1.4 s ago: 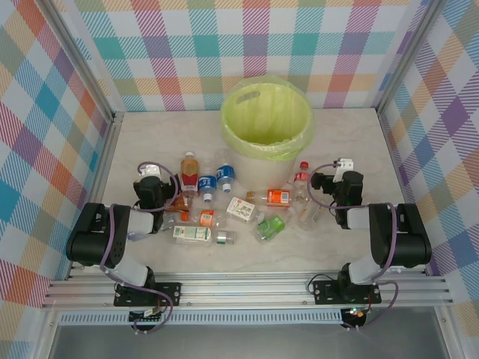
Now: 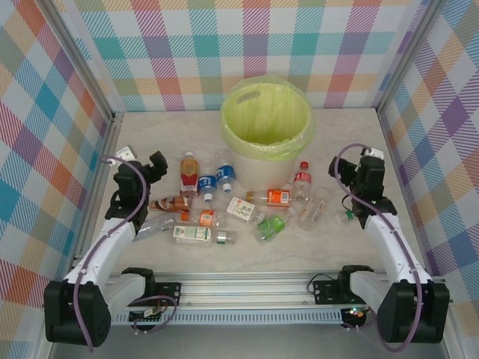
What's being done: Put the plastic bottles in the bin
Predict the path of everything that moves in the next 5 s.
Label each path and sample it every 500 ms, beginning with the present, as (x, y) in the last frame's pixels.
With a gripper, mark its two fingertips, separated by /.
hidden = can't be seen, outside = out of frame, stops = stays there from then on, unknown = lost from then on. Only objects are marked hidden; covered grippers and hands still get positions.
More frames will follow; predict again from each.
clear bottle with green neck band: (361, 211) (361, 210) (362, 210) (349, 182) (317, 113) (281, 102) hidden hidden hidden hidden hidden
clear bluish water bottle: (150, 227) (150, 227) (150, 227) (150, 227) (150, 227) (150, 227) (150, 227) (150, 227) (151, 229) (148, 215) (139, 175)
robot's left gripper: (130, 167)/(155, 155) (142, 177)/(164, 163) (142, 178)/(164, 163) (149, 179)/(168, 163) (162, 175)/(179, 157) (155, 198)/(174, 179) (149, 215)/(164, 192) (136, 234)/(146, 208) (154, 241)/(154, 222) (150, 233)/(150, 221) (135, 188)/(139, 178)
robot's right gripper: (339, 161)/(365, 171) (353, 191)/(373, 210) (352, 199)/(366, 215) (360, 176)/(371, 187) (327, 93)/(338, 93) (264, 90)/(276, 87) (260, 107)/(278, 102) (280, 132)/(306, 122) (292, 142)/(319, 131) (291, 145)/(318, 135) (294, 141)/(321, 132)

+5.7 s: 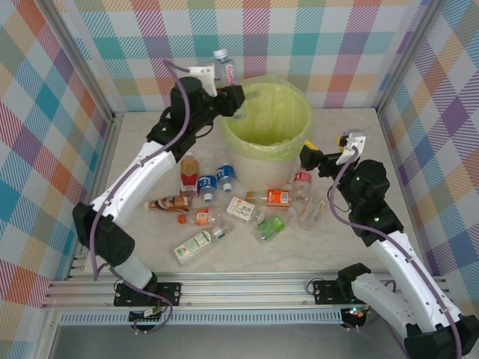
clear bluish water bottle: (229, 85) (266, 95) (275, 123) hidden hidden hidden hidden hidden hidden hidden hidden
clear bottle with pale orange label: (314, 209) (314, 209) (314, 209) (314, 209) (314, 209) (314, 209) (314, 209) (315, 211) (317, 210) (323, 196) (316, 158)
robot's left gripper: (229, 88)/(240, 88) (263, 98)/(275, 100) (261, 134)/(277, 139) (263, 132)/(287, 140) (240, 101)/(266, 110) (230, 124)/(257, 130) (200, 128)/(229, 129) (193, 132)/(222, 131) (189, 138)/(217, 134) (184, 141)/(212, 136) (173, 155)/(201, 146)
robot's right gripper: (307, 141)/(336, 138) (310, 146)/(339, 144) (312, 152)/(342, 151) (312, 152)/(342, 152) (319, 166)/(345, 175) (313, 195)/(335, 212) (305, 204)/(327, 219) (308, 206)/(326, 218) (312, 209)/(326, 218) (318, 196)/(331, 203) (306, 154)/(319, 155)

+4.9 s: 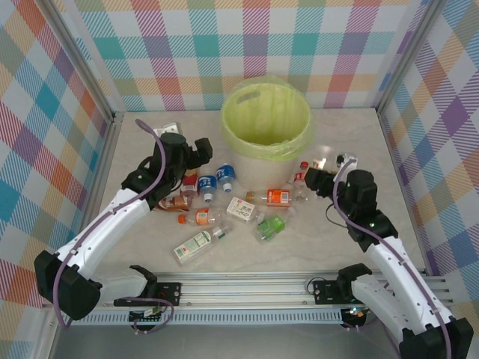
clear bottle with pale orange label: (320, 171) (297, 105) (271, 101) hidden hidden hidden hidden hidden hidden hidden hidden
large clear bottle with white and green label: (200, 244) (200, 244) (200, 244) (200, 244) (200, 244) (200, 244) (202, 245) (203, 245) (209, 236) (200, 189) (215, 125)
robot's left gripper: (175, 151)/(203, 143) (165, 173)/(193, 164) (176, 194)/(203, 189) (179, 210)/(205, 206) (181, 222)/(208, 221) (188, 234)/(214, 243) (193, 237)/(215, 245) (202, 236)/(219, 242) (209, 228)/(224, 233) (196, 179)/(212, 178) (199, 120)/(215, 117)
robot's right gripper: (309, 169)/(322, 171) (287, 95)/(300, 92) (261, 102)/(273, 101) (246, 116)/(265, 113) (261, 127)/(283, 120) (270, 128)/(295, 121) (289, 137)/(315, 135) (298, 152)/(325, 156) (299, 150)/(325, 154) (297, 148)/(323, 152) (294, 148)/(321, 148)

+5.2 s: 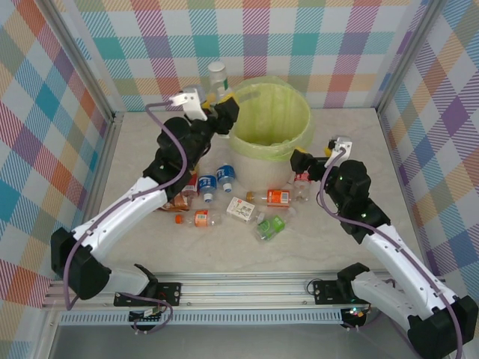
large clear bottle with white and green label: (223, 99) (246, 89) (257, 107) (264, 120) (269, 126) stops
cola bottle with red cap: (302, 183) (302, 183) (302, 183) (302, 183) (302, 183) (302, 183) (302, 183) (302, 183) (303, 183) (309, 182) (315, 178)
robot's left gripper: (214, 95)/(231, 95) (241, 79)/(259, 85) (253, 101)/(268, 108) (248, 112)/(269, 121) (246, 107)/(271, 116) (220, 104)/(248, 111) (176, 130)/(207, 127) (157, 148)/(184, 136) (157, 154)/(181, 140) stops
robot's right gripper: (297, 148)/(324, 148) (300, 154)/(327, 154) (302, 159)/(329, 161) (304, 158)/(331, 160) (311, 159)/(339, 165) (322, 167)/(347, 179) (320, 176)/(343, 189) (303, 177)/(324, 188) (298, 178)/(316, 188) (303, 183)/(319, 192) (306, 185)/(320, 191)

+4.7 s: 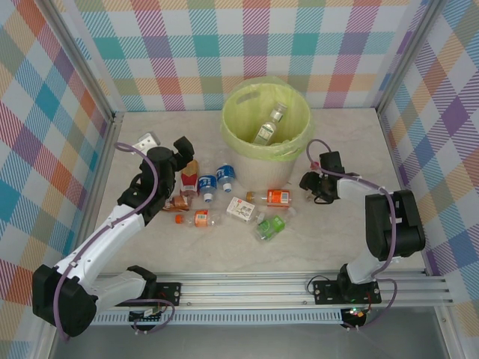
large clear bottle with white and green label: (269, 126) (269, 126) (269, 126) (269, 126) (269, 128) (267, 130) (266, 134) stops
cola bottle with red cap: (313, 182) (317, 175) (319, 151) (313, 101) (284, 109) hidden hidden hidden hidden hidden hidden
brown coffee bottle: (169, 204) (169, 204) (169, 204) (169, 204) (169, 204) (169, 204) (169, 204) (169, 205) (168, 206) (155, 185) (175, 145)
robot's left gripper: (157, 156)/(180, 141) (157, 157)/(180, 142) (156, 159)/(180, 143) (155, 172)/(177, 155) (142, 195)/(161, 174) (142, 218)/(153, 192) (154, 221)/(156, 195) (157, 214)/(157, 201) (156, 213)/(157, 205) (141, 190)/(142, 182) (153, 139)/(157, 132)
robot's right gripper: (305, 184)/(319, 191) (308, 181)/(321, 186) (311, 161)/(324, 163) (307, 108)/(321, 105) (273, 104)/(286, 100) (277, 112)/(297, 102) (283, 143)/(304, 128) (288, 144)/(310, 129) (288, 145)/(311, 131) (287, 151)/(309, 138) (287, 152)/(310, 139)

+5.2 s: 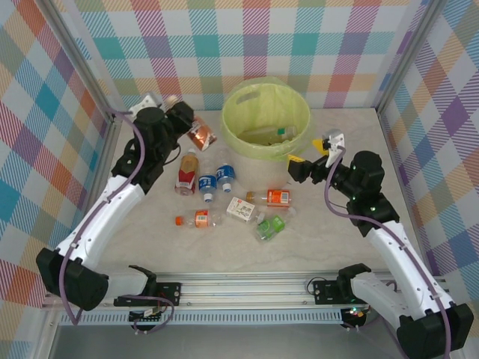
brown coffee bottle: (192, 124) (236, 99) (247, 110) (251, 130) (249, 132) stops
robot's left gripper: (180, 112)/(186, 106) (228, 83)/(236, 80) (244, 95)/(252, 94) (250, 88)/(277, 89) (244, 114)/(270, 120) (226, 98)/(255, 99) (182, 147)/(208, 137) (165, 214)/(182, 191) (189, 231)/(199, 206) (192, 234)/(196, 214) (191, 233)/(195, 218)
robot's right gripper: (289, 156)/(312, 142) (294, 156)/(318, 143) (299, 157)/(325, 148) (300, 158)/(326, 149) (300, 160)/(326, 152) (298, 157)/(324, 152) (300, 159)/(326, 155) (298, 166)/(323, 165) (298, 166)/(323, 165) (303, 166)/(328, 165) (302, 166)/(328, 166)

